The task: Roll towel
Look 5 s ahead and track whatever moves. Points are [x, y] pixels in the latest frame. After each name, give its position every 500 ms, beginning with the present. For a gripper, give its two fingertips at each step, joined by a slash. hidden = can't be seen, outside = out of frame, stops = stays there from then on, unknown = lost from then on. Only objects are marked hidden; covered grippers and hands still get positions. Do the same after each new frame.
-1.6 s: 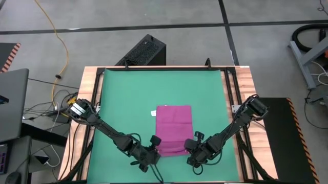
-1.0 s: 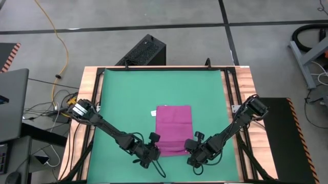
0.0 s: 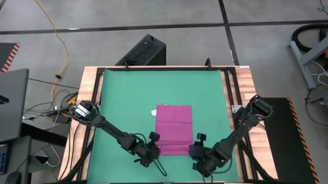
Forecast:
robot's right gripper: [188, 152]/[189, 146] [187, 150]/[187, 147] [187, 148]/[188, 146] [188, 147]/[188, 144] [188, 146]/[188, 143] [186, 145]/[187, 143] [185, 157]/[185, 148] [185, 152]/[187, 144] [186, 147]/[187, 146] [185, 149]/[185, 148] [184, 151]/[184, 150]

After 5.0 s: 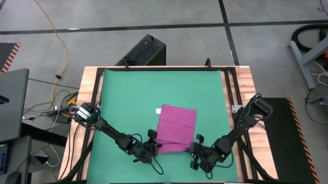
robot's left gripper: [161, 145]/[161, 145] [160, 145]/[160, 145] [155, 147]/[155, 147] [154, 153]/[154, 153] [158, 147]/[158, 147] [159, 142]/[159, 142] [158, 138]/[158, 138] [162, 140]/[162, 140] [161, 135]/[161, 135] [159, 136]/[159, 136] [158, 136]/[158, 136]
robot's right gripper: [184, 151]/[184, 150] [186, 145]/[186, 145] [186, 142]/[186, 142] [185, 142]/[186, 141] [186, 142]/[186, 141] [186, 141]/[186, 141] [186, 141]/[186, 141] [186, 141]/[186, 141] [186, 141]/[186, 141] [185, 141]/[186, 140] [186, 137]/[189, 132]

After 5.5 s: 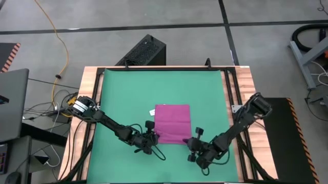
magenta towel: [172, 125] [171, 125] [169, 124] [168, 125] [167, 126] [167, 126] [166, 125] [163, 126] [164, 126] [164, 128] [162, 129]
robot's left gripper: [158, 136]/[158, 136] [157, 139]/[157, 139] [161, 136]/[161, 136] [157, 135]/[157, 135] [154, 134]/[154, 134] [154, 135]/[154, 135] [154, 135]/[154, 135] [155, 139]/[155, 139] [155, 140]/[155, 140] [153, 142]/[153, 142] [152, 146]/[152, 146]
robot's right gripper: [183, 139]/[183, 139] [181, 138]/[181, 137] [180, 139]/[180, 138] [181, 139]/[182, 136] [180, 149]/[180, 141] [180, 141]/[180, 133] [181, 138]/[182, 135] [181, 137]/[181, 136] [179, 142]/[179, 141] [180, 145]/[180, 144] [179, 138]/[179, 138]

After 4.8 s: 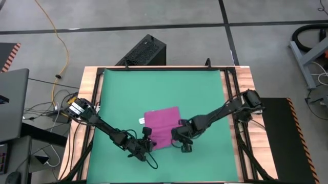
magenta towel: [163, 129] [160, 130] [158, 130] [154, 131] [151, 131] [151, 129] [150, 128] stops
robot's left gripper: [152, 144]/[152, 144] [151, 148]/[151, 148] [150, 150]/[150, 150] [150, 152]/[150, 152] [146, 150]/[146, 150] [152, 151]/[152, 151] [152, 154]/[152, 154] [148, 144]/[148, 144] [145, 148]/[145, 148] [142, 148]/[142, 148] [140, 149]/[140, 149]
robot's right gripper: [180, 141]/[180, 140] [179, 138]/[179, 137] [175, 134]/[175, 133] [171, 131]/[171, 130] [169, 132]/[169, 131] [168, 132]/[168, 131] [167, 131]/[167, 131] [167, 131]/[167, 131] [167, 132]/[167, 131] [166, 132]/[166, 132] [164, 133]/[164, 130]

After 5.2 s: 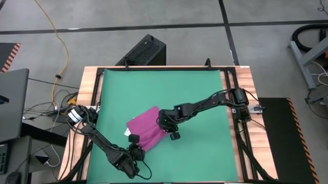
magenta towel: [148, 129] [142, 129] [140, 129] [141, 129] [142, 128] [143, 127] [146, 125] stops
robot's left gripper: [140, 149]/[140, 149] [139, 152]/[139, 152] [138, 144]/[138, 144] [142, 124]/[142, 124] [144, 119]/[144, 119] [147, 119]/[147, 119] [149, 121]/[149, 121] [151, 120]/[151, 120] [150, 129]/[150, 129] [143, 133]/[143, 133] [137, 136]/[137, 136]
robot's right gripper: [164, 131]/[163, 128] [161, 128]/[160, 125] [161, 129]/[160, 126] [161, 129]/[160, 126] [161, 130]/[160, 128] [159, 132]/[158, 129] [158, 127]/[157, 124] stops

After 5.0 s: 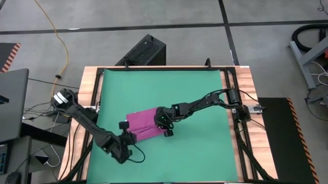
robot's left gripper: [137, 136]/[137, 136] [144, 139]/[144, 139] [139, 137]/[139, 137] [135, 139]/[135, 139] [135, 140]/[135, 140] [137, 142]/[137, 142] [134, 133]/[134, 133] [133, 135]/[133, 135] [131, 136]/[131, 136] [131, 135]/[131, 135] [134, 132]/[134, 132]
robot's right gripper: [158, 127]/[158, 124] [158, 127]/[158, 124] [159, 127]/[158, 125] [159, 127]/[158, 125] [153, 132]/[151, 129] [151, 134]/[150, 132] [152, 135]/[151, 133] [152, 135]/[151, 133] [150, 132]/[149, 130] [151, 115]/[151, 115] [161, 114]/[161, 114]

